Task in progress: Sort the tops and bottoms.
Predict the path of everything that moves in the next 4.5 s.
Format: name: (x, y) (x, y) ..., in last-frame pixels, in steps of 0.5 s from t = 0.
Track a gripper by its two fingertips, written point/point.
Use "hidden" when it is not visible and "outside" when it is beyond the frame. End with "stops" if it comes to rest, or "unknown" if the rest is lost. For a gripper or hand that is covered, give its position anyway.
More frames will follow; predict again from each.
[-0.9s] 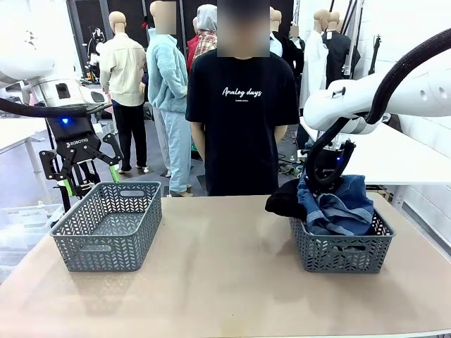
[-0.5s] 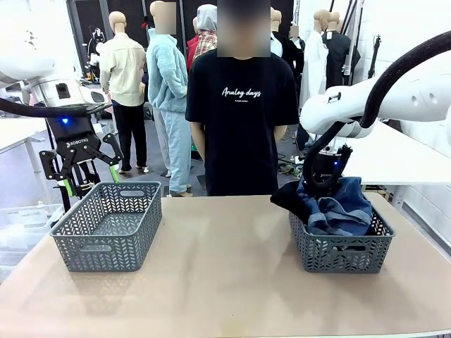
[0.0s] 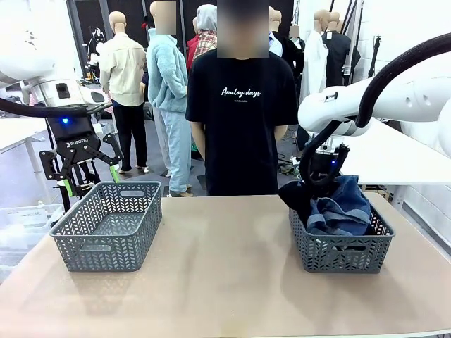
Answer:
robot's right gripper: (316, 212)/(314, 212) (320, 207)/(312, 208) (330, 193)/(309, 196) (333, 185)/(308, 190) stops

